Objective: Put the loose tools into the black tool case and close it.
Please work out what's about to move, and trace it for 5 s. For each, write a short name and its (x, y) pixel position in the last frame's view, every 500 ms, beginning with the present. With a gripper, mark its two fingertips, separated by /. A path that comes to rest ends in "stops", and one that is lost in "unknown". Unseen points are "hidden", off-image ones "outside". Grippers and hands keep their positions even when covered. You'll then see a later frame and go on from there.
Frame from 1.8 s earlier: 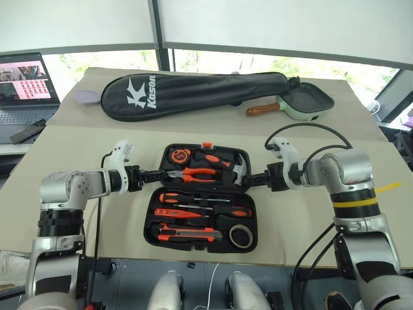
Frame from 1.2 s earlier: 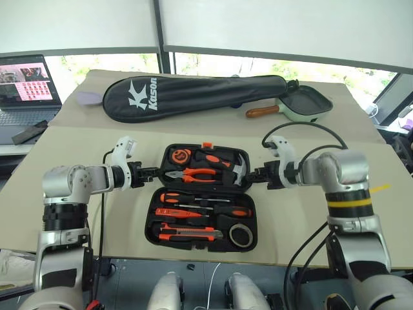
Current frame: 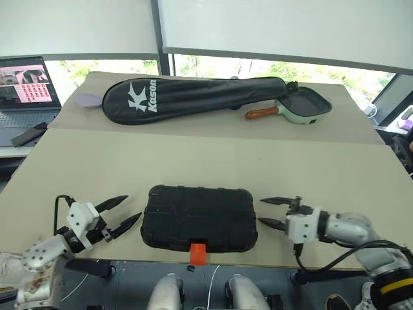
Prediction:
black tool case with orange latch: (198, 218) (198, 218) (192, 212) (191, 203) (190, 197) stops
left gripper: (128, 196)/(142, 212) (146, 170)/(149, 174) (152, 187)/(152, 191) (157, 185)/(158, 188) (165, 177)/(167, 180) (183, 185)/(184, 187) (189, 187)/(190, 191) (188, 188)/(188, 191) (188, 188)/(188, 191) (190, 190)/(190, 193) (190, 192)/(191, 194)
right gripper: (259, 200)/(257, 218) (268, 248)/(268, 254) (232, 238)/(232, 240) (234, 220)/(234, 223) (241, 213)/(240, 215) (229, 217)/(229, 220) (217, 217)/(217, 220) (210, 209)/(210, 212) (228, 206)/(220, 222) (223, 211)/(208, 227) (220, 216)/(210, 225)

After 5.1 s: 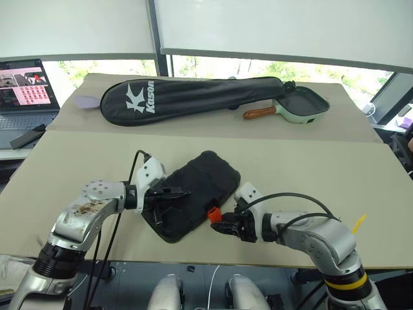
right gripper: (220, 216)/(210, 225) (218, 214)/(209, 223) (217, 211)/(208, 220) (218, 212)/(210, 222) (217, 210)/(208, 221) (226, 201)/(214, 221) (215, 211)/(209, 221) (206, 218)/(205, 221) (209, 216)/(208, 218) (209, 213)/(208, 216) (214, 209)/(213, 213)

